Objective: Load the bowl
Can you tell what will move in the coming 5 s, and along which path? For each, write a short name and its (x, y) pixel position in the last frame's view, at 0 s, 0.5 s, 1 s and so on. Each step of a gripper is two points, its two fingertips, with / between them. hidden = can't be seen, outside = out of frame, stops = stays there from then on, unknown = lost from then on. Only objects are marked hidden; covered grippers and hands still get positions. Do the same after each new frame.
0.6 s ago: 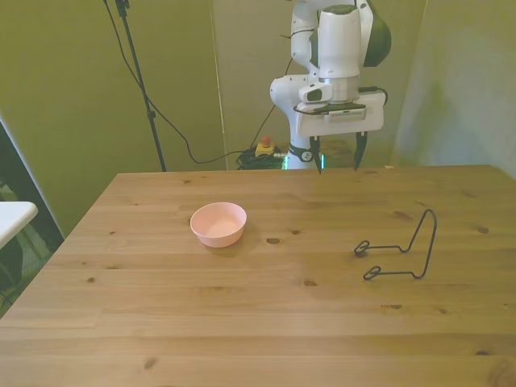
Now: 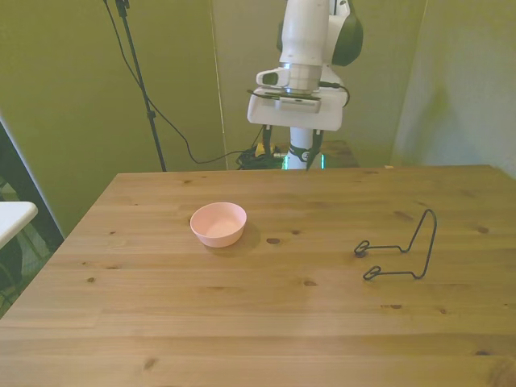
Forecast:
pink bowl: (218, 224) (218, 224) (218, 224) (219, 224) (220, 224) (221, 224) (270, 211) (320, 198) (345, 202) (364, 209) (382, 217)
gripper: (275, 163)/(309, 166) (223, 184)/(257, 191) (225, 216)/(258, 223) (224, 223)/(256, 230) (234, 227)/(250, 231) (244, 229)/(247, 229) (286, 201)/(286, 201) (343, 182)/(343, 182) (395, 192)/(395, 192) (387, 195)/(387, 195) (404, 195)/(404, 195)

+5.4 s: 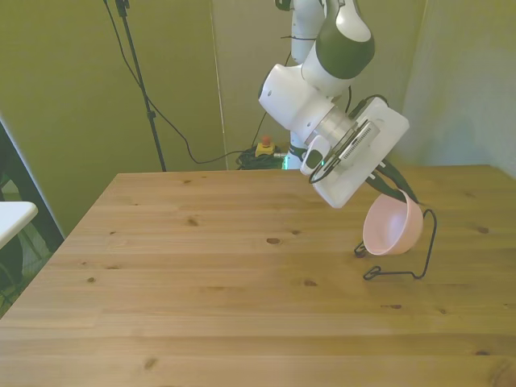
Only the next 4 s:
pink bowl: (393, 223) (400, 234) (404, 238) (403, 241) stops
gripper: (410, 201)/(410, 201) (414, 209)/(414, 209) (417, 212)/(417, 212) (416, 215)/(416, 215) (414, 217)/(414, 217) (409, 222)/(416, 212) (400, 208)/(417, 184) (368, 184)/(400, 155) (332, 167)/(365, 148)

